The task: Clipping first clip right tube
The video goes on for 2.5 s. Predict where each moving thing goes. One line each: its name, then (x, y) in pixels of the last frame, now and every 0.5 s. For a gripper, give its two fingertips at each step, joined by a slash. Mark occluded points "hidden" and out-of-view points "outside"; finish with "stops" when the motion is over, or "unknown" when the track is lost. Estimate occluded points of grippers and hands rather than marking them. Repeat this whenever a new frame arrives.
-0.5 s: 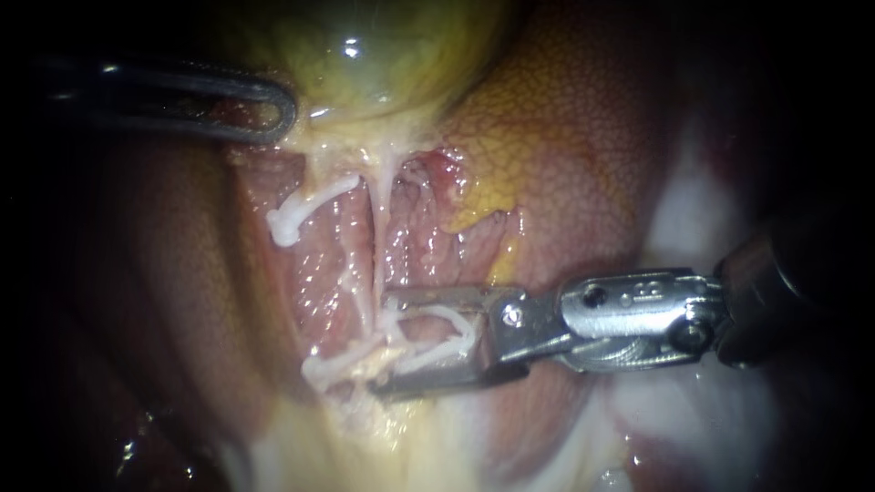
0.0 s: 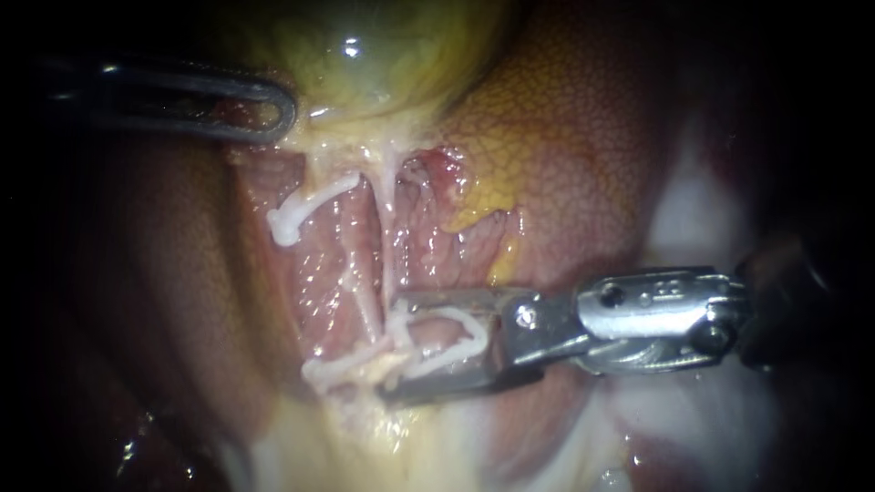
white surgical clip: (443, 340) (476, 321) (444, 311) (415, 324) (405, 341) (400, 338)
right gripper: (398, 299)/(381, 396) (432, 284)/(418, 375) (398, 278)/(391, 364) (364, 299)/(375, 383) (347, 329)/(365, 394) (337, 340)/(347, 376)

